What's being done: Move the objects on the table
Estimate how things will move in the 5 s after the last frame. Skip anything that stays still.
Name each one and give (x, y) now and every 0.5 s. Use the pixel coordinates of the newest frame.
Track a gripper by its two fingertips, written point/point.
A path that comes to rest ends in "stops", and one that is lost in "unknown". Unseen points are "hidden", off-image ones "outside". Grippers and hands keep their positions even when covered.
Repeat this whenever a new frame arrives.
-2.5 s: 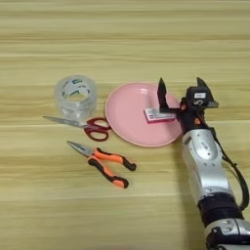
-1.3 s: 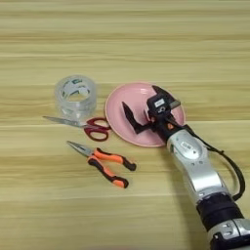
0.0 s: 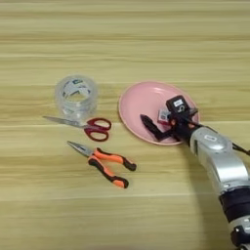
pink plate: (159, 113) (178, 114) (185, 116) stops
small white and red box: (174, 118) (191, 121) (197, 123) stops
orange and black pliers: (105, 162) (105, 162) (105, 162) (105, 162) (105, 162) (105, 162) (105, 162) (105, 162) (105, 161) (105, 161) (109, 152)
black two-finger gripper: (141, 114)/(171, 100) (160, 114)/(191, 100) (164, 116)/(196, 104) (151, 108)/(180, 92) (134, 127)/(159, 103) (116, 158)/(135, 127) (108, 174)/(126, 141) (104, 182)/(121, 148) (103, 180)/(117, 150) (102, 176)/(114, 150) (105, 165)/(118, 142)

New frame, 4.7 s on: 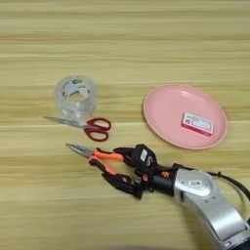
orange and black pliers: (105, 161) (112, 146) (127, 123) (154, 104) (170, 102) (172, 104) stops
black two-finger gripper: (102, 174)/(113, 150) (108, 158)/(121, 136) (121, 134)/(136, 115) (145, 112)/(164, 99) (160, 108)/(180, 100) (160, 110)/(184, 102) (156, 111)/(187, 101) (154, 106)/(184, 96) (144, 103)/(174, 90) (121, 112)/(147, 92) (95, 122)/(120, 99)

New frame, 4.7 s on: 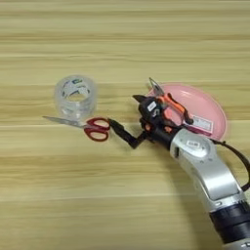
pink plate: (185, 116) (185, 116) (185, 116) (188, 113) (191, 111) stops
small white and red box: (197, 124) (197, 124) (197, 124) (200, 121) (203, 118) (205, 117) stops
orange and black pliers: (171, 105) (171, 105) (171, 105) (174, 103) (176, 102) stops
red-handled scissors: (84, 127) (84, 127) (79, 127) (96, 128) (113, 129) (121, 129) (122, 129) stops
black two-finger gripper: (108, 119)/(132, 96) (87, 125)/(111, 102) (86, 129)/(109, 106) (103, 124)/(126, 101) (121, 119)/(143, 95) (124, 116)/(147, 91) (118, 114)/(140, 88) (108, 113)/(130, 86) (86, 112)/(108, 85) (71, 94)/(93, 68) (70, 88)/(93, 68)

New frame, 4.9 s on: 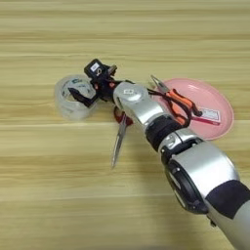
small white and red box: (205, 116) (205, 116) (205, 116) (206, 117) (206, 117) (206, 117) (206, 117) (206, 117) (206, 117) (208, 116) (210, 116)
red-handled scissors: (123, 129) (123, 129) (123, 129) (124, 129) (126, 130) (128, 131) (129, 131) (129, 131) (131, 130) (134, 129) (137, 127)
clear tape roll: (76, 98) (76, 98) (79, 101) (92, 104) (102, 106) (112, 107) (114, 107) (114, 107) (116, 106) (122, 105) (131, 95)
black two-finger gripper: (69, 88)/(92, 67) (74, 87)/(96, 70) (79, 91)/(99, 71) (91, 94)/(110, 73) (102, 101)/(115, 81) (112, 108)/(121, 89) (114, 106)/(120, 92) (113, 102)/(119, 93) (115, 98)/(119, 92) (120, 95)/(123, 90) (129, 85)/(132, 80)

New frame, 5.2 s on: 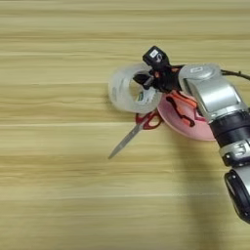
clear tape roll: (135, 88) (161, 77) (212, 69) hidden hidden hidden (248, 122) (247, 110) stops
black two-finger gripper: (133, 79)/(136, 74) (160, 67)/(163, 62) (214, 61)/(217, 57) outside outside outside outside outside (241, 53)/(248, 55) (215, 63)/(248, 64) (190, 95)/(227, 92)

